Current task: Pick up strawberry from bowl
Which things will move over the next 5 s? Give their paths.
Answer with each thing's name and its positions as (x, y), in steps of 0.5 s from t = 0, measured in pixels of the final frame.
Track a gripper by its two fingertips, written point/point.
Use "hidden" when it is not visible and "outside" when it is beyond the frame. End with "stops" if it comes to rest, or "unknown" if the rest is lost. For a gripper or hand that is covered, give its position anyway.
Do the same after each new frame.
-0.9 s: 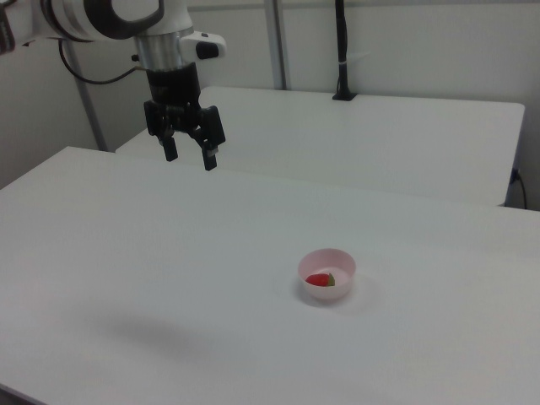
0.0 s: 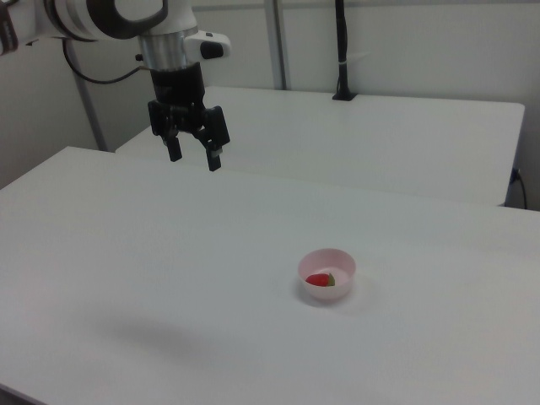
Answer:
red strawberry: (320, 281) (320, 281) (320, 281) (320, 281) (320, 281) (320, 281) (320, 281) (320, 281) (320, 280) (316, 273) (303, 253)
black robot gripper: (175, 159)/(215, 169) (206, 173)/(247, 183) (237, 188)/(278, 199) (267, 207)/(296, 222) (292, 226)/(311, 244) (301, 242)/(317, 260) (310, 259)/(322, 275) (317, 271)/(327, 287) (320, 274)/(327, 286) (318, 270)/(323, 281) (305, 252)/(310, 263)

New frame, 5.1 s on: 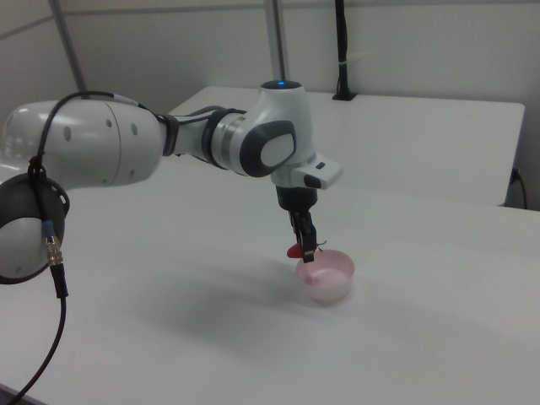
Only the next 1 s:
red strawberry: (301, 251) (325, 293) (348, 336)
black robot gripper: (304, 250)/(309, 261) (329, 269)/(343, 284) (354, 287)/(377, 308)

